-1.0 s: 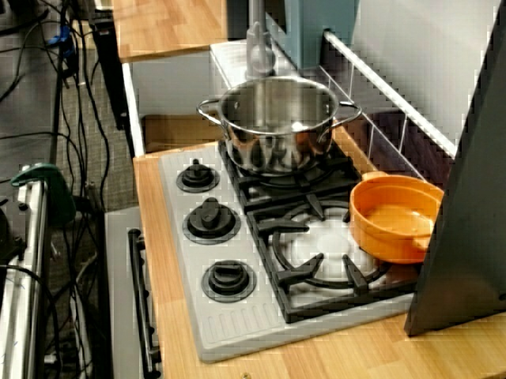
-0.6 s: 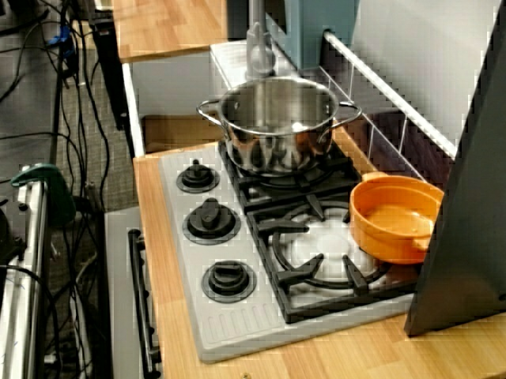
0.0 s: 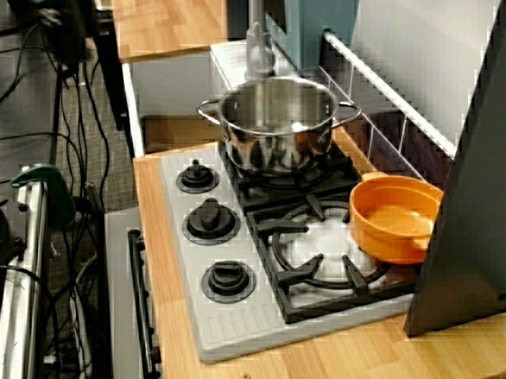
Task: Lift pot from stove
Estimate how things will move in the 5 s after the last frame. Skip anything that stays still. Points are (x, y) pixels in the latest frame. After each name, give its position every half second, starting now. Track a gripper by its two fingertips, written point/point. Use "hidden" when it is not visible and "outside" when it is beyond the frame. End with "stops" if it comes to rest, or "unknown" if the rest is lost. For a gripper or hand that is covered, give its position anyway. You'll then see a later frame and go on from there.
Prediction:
orange pot: (399, 219) (399, 219) (399, 219) (399, 219) (399, 219) (399, 219) (399, 219) (399, 219) (390, 208) (378, 195) (366, 182)
black robot gripper: (72, 65)/(89, 32) (171, 101)/(183, 62) (226, 127)/(238, 87) (276, 161)/(295, 122) (327, 194)/(353, 157) (346, 221)/(370, 185) (357, 236)/(378, 202) (361, 245)/(378, 216) (357, 238)/(372, 211) (353, 227)/(364, 201) (348, 216)/(356, 192)

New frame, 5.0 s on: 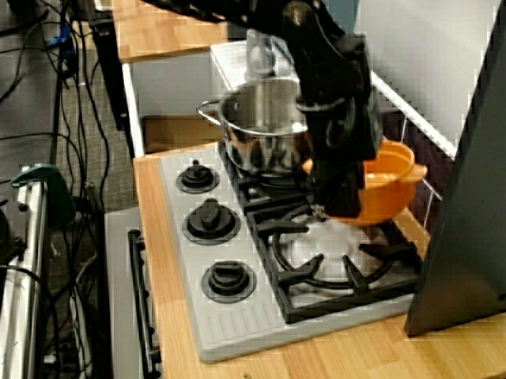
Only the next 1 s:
orange pot: (366, 182) (358, 157) (349, 123)
black robot gripper: (348, 216)/(356, 192) (338, 189)/(346, 166) (328, 153)/(336, 130)

